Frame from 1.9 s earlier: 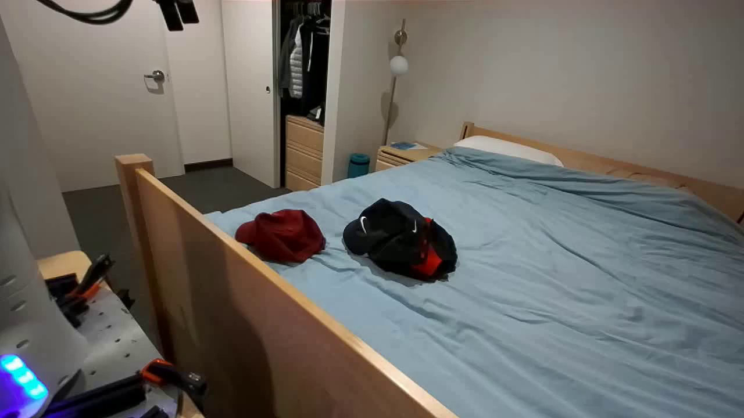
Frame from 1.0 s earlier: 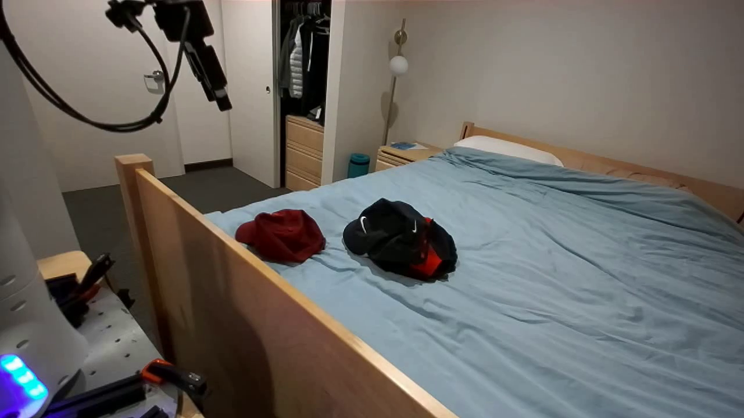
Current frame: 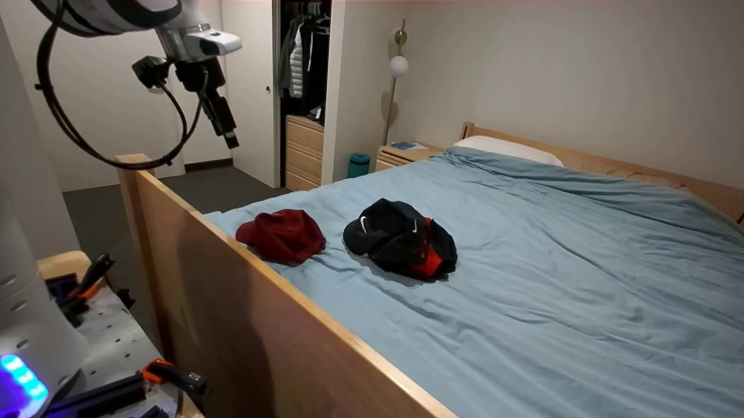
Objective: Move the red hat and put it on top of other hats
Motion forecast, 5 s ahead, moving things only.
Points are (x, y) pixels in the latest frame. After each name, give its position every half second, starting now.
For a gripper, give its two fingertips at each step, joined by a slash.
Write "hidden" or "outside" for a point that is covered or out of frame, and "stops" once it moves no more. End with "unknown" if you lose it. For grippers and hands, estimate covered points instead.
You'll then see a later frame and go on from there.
dark red cap: (282, 236) (282, 236) (282, 236) (283, 236) (283, 236) (283, 237) (289, 232) (309, 212) (330, 192) (358, 185) (386, 179)
gripper: (233, 146)/(223, 135) (248, 182)/(238, 169) (262, 186)/(245, 174) (269, 200)/(254, 188) (278, 217)/(260, 205) (282, 221)/(264, 210) (282, 225)/(270, 218) (291, 213)/(289, 211) (321, 172)/(320, 171) (358, 149)/(356, 148) (383, 164)/(382, 163)

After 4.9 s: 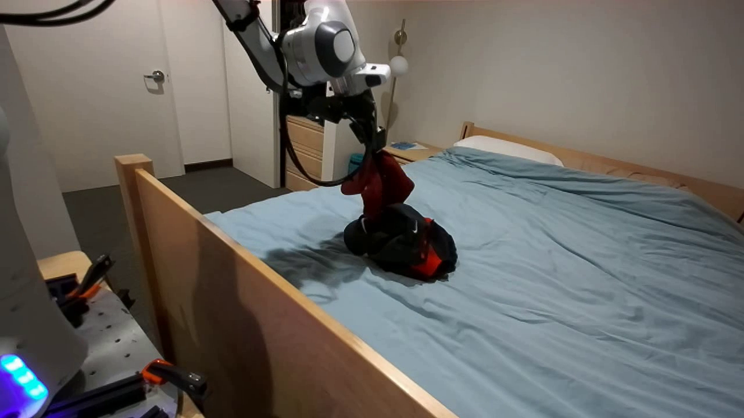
dark red cap: (380, 182) (401, 168) (404, 175) (376, 207) (364, 214) (378, 201) (403, 183) (396, 196) (393, 199) (384, 213) (359, 245)
gripper: (377, 159)/(376, 158) (404, 146)/(402, 146) (402, 144)/(400, 144) (369, 185)/(367, 184) (358, 191)/(357, 190) (383, 149)/(381, 148) (405, 140)/(403, 139) (382, 176)/(380, 176) (387, 176)/(385, 176) (381, 177)/(376, 176) (382, 176)/(367, 171)

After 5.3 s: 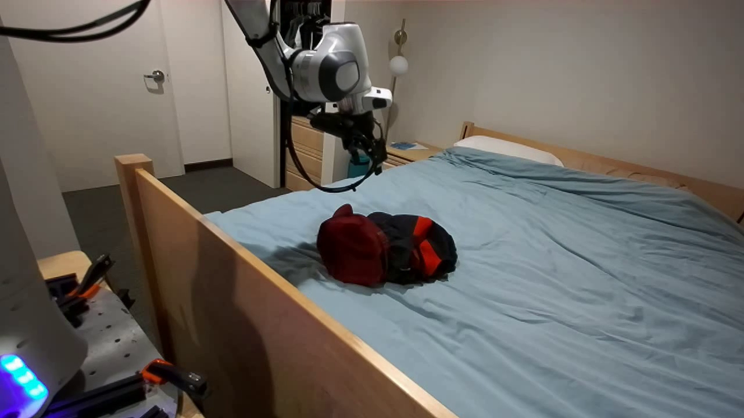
gripper: (378, 173)/(358, 165) (334, 169)/(316, 156) (317, 186)/(311, 168) (311, 199)/(315, 179) (306, 199)/(313, 178) (318, 197)/(323, 181) (328, 187)/(335, 180) (326, 195)/(334, 189) (328, 203)/(341, 202) (332, 205)/(344, 204) (334, 208)/(347, 206)

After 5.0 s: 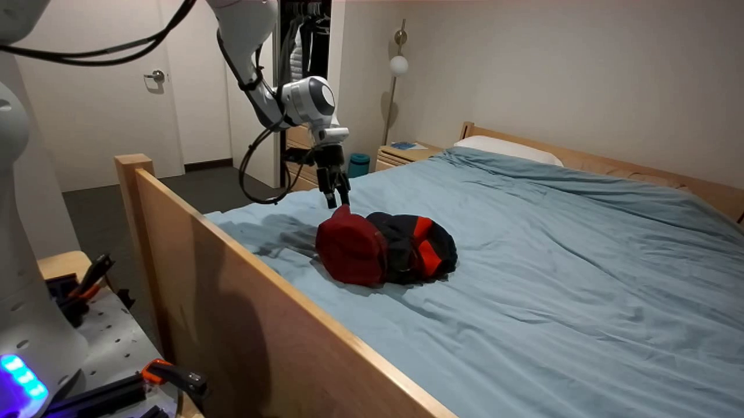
dark red cap: (352, 246) (353, 247) (362, 240) (384, 207) (407, 174) (410, 175) (410, 181) (410, 187) (406, 192) stops
gripper: (334, 208)/(347, 206) (341, 217)/(351, 215) (355, 211)/(358, 211) (390, 167)/(390, 168) (412, 137)/(412, 138) (420, 153)/(420, 155) (425, 153)/(424, 155) (411, 156)/(409, 158) (408, 148)/(401, 159) (403, 148)/(388, 168) (399, 166)/(379, 178)

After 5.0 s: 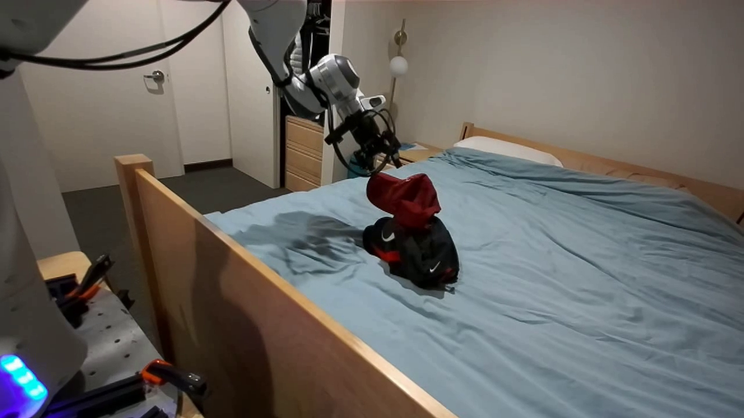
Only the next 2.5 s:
dark red cap: (405, 197) (400, 204) (396, 211) stops
gripper: (399, 166)/(379, 178) (375, 177)/(355, 176) (341, 160)/(328, 150) (348, 122)/(340, 107) (348, 120)/(339, 106) (335, 124)/(319, 113)

